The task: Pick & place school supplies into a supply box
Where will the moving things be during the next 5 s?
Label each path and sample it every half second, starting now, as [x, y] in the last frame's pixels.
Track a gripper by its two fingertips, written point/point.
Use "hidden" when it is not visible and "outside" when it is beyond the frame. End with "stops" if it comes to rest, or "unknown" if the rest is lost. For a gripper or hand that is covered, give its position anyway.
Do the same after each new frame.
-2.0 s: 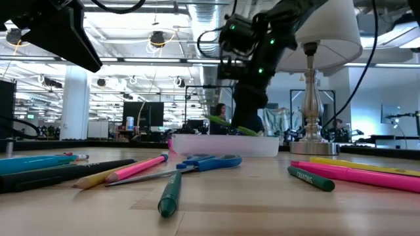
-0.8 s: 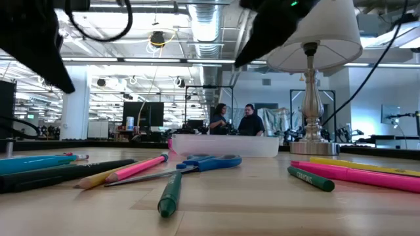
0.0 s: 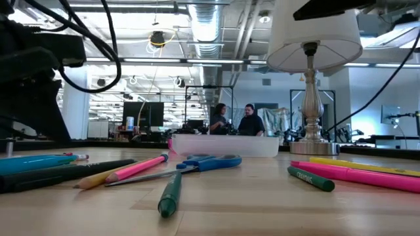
orange pencil: [30, 158] [26, 158] [23, 158] [20, 158] [19, 158] [26, 158] [37, 158] [44, 158] [50, 157] stops
robot's left gripper: [63, 143]/[66, 144] [58, 160]/[60, 163] [32, 172]/[33, 176] [11, 167]/[10, 172] outside outside [26, 167]/[22, 169] [48, 161]/[45, 164] [48, 161]/[44, 164] [48, 162]/[45, 165] [52, 162]/[52, 162]
robot's right gripper: [299, 15]/[295, 17] [311, 4]/[306, 8] [311, 4]/[305, 8] [315, 23]/[309, 25] [309, 48]/[305, 46] [314, 40]/[309, 38] [313, 40]/[308, 38] [313, 40]/[308, 38] [313, 40]/[309, 38] [315, 44]/[310, 42] [316, 46]/[311, 43]

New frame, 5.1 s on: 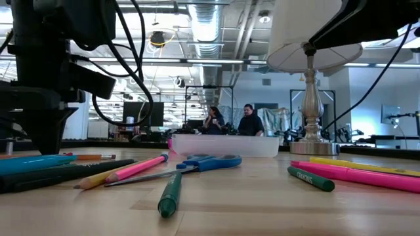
orange pencil: [52, 157] [58, 150] [110, 115] [159, 114] [208, 112] hidden hidden hidden hidden hidden hidden
robot's left gripper: [52, 162]/[51, 162] [62, 150]/[61, 150] [132, 113]/[132, 113] [205, 99]/[206, 99] [226, 96]/[226, 96] [223, 118]/[223, 117] [213, 122]/[216, 120] [185, 93]/[184, 93] [150, 78]/[148, 79] [141, 72]/[137, 72] [140, 72]/[136, 73]
robot's right gripper: [316, 46]/[311, 43] [316, 46]/[311, 44] [316, 46]/[311, 44] [319, 54]/[315, 52] [320, 56]/[316, 53] [320, 56]/[316, 54] [319, 56]/[316, 55] [319, 83]/[319, 88] [335, 135]/[336, 138] [339, 163]/[342, 164] [363, 173]/[361, 172]

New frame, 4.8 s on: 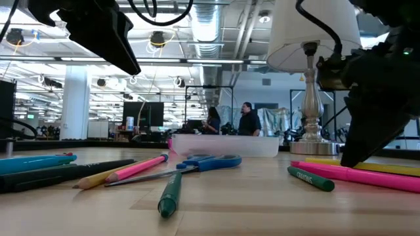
yellow pen: [366, 167] [369, 166] [371, 165] [371, 165] [363, 160] [319, 131] [257, 108] [245, 119] [236, 128] hidden hidden
robot's left gripper: [139, 72]/[136, 73] [140, 72]/[136, 72] [140, 72]/[137, 72] [142, 71]/[139, 71] [142, 71]/[139, 71] [136, 78]/[133, 79] [108, 101]/[104, 103] [96, 98]/[90, 100] [96, 98]/[91, 100] [95, 98]/[91, 100] [81, 106]/[77, 106]
robot's right gripper: [351, 169]/[353, 170] [370, 174]/[368, 172] [368, 171]/[367, 171] [365, 170]/[364, 170] [362, 169]/[361, 169] [305, 126]/[304, 126] [244, 104]/[244, 103] [236, 109]/[236, 109] [232, 131]/[232, 131] [233, 133]/[234, 132] [231, 126]/[232, 123]

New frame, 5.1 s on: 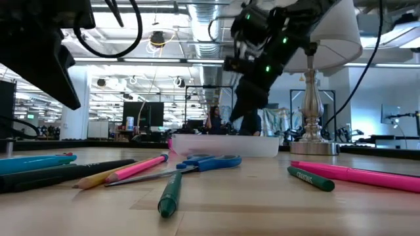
turquoise pen: [28, 164] [28, 164] [28, 164] [28, 164] [28, 164] [27, 164] [24, 163] [21, 162] [20, 161] [20, 161] [64, 119]
robot's left gripper: [77, 108]/[73, 105] [68, 110]/[66, 102] [54, 137]/[58, 131] [56, 134]/[58, 130] [48, 140]/[52, 138] [37, 157]/[40, 156] [16, 173]/[16, 175] outside outside [10, 171]/[2, 174] [84, 121]/[82, 123]
robot's right gripper: [230, 118]/[231, 115] [235, 79]/[235, 78] [262, 57]/[260, 57] [268, 52]/[265, 52] [270, 51]/[267, 51] [272, 52]/[268, 52] [273, 54]/[269, 54] [273, 54]/[269, 55] [273, 54]/[269, 55] [273, 54]/[270, 55] [274, 57]/[271, 58]

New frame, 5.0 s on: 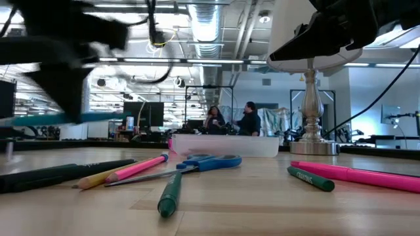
turquoise pen: [64, 119] [120, 111] [177, 104] [211, 99] hidden hidden hidden hidden hidden hidden hidden
dark green crayon: [311, 178] [311, 178] [311, 178] [311, 178] [311, 178] [311, 178] [311, 178] [311, 178] [307, 179] [301, 179] [288, 179]
robot's left gripper: [84, 121]/[82, 123] [177, 101]/[178, 103] [217, 97]/[219, 97] [216, 98]/[218, 97] [215, 97]/[219, 97] [182, 106]/[182, 109] [158, 93]/[156, 101] [154, 89]/[152, 96] [153, 88]/[152, 96] [150, 89]/[149, 97] [149, 90]/[148, 97]
robot's right gripper: [274, 57]/[271, 58] [277, 62]/[273, 63] [277, 63]/[274, 64] [278, 64]/[274, 66] [282, 64]/[279, 66] [318, 93]/[312, 99] [333, 150]/[327, 152] [354, 156]/[349, 156] [358, 156]/[352, 156] [352, 170]/[347, 169] [367, 181]/[359, 177]

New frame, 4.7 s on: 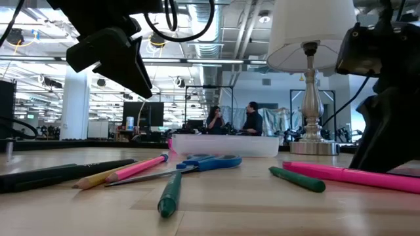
dark green crayon: [298, 179] [281, 179] [271, 180] stops
robot's right gripper: [360, 178]/[354, 175] [369, 165]/[363, 161] [407, 133]/[409, 127] outside outside outside outside outside outside outside outside

